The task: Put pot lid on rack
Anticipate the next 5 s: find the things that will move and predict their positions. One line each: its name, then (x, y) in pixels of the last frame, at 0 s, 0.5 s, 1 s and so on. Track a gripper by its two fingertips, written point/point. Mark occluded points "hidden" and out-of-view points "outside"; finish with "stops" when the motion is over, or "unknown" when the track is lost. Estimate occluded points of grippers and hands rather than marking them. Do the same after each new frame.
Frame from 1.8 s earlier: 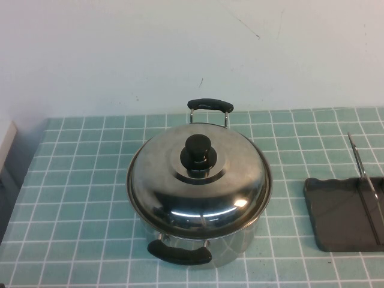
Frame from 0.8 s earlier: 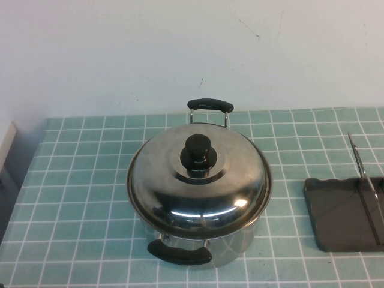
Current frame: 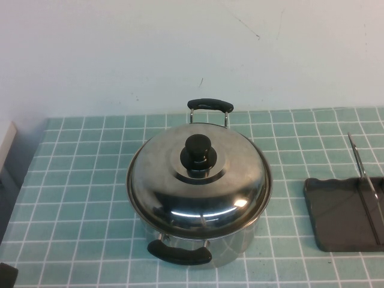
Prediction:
steel pot lid with black knob: (199, 180) (199, 180) (199, 180) (199, 180) (199, 179) (199, 179) (228, 176) (265, 172) (272, 191) (268, 188) (274, 170)
left gripper: outside outside outside (183, 125)/(227, 153) (188, 128)/(224, 149) (194, 130)/(220, 144) (210, 117)/(234, 129) (229, 101)/(253, 112) (244, 127)/(262, 133) (243, 125)/(264, 133) (249, 105)/(273, 118)

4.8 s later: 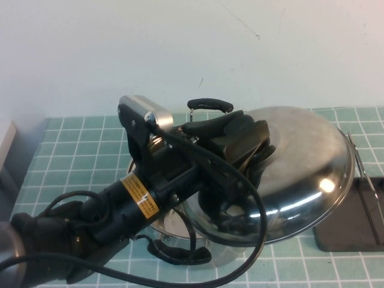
steel pot lid with black knob: (268, 176) (284, 161) (320, 134) (355, 121) (376, 123) (375, 147) (375, 162) (374, 164) (373, 166) stops
left gripper: (242, 113)/(266, 125) (259, 93)/(283, 108) (262, 102)/(289, 117) (211, 93)/(223, 102) (181, 103)/(184, 109) (180, 130)/(183, 137) (176, 137)/(178, 143) outside outside outside outside
right gripper: outside (342, 157)/(359, 186) (323, 116)/(334, 124) outside outside outside outside outside outside outside outside

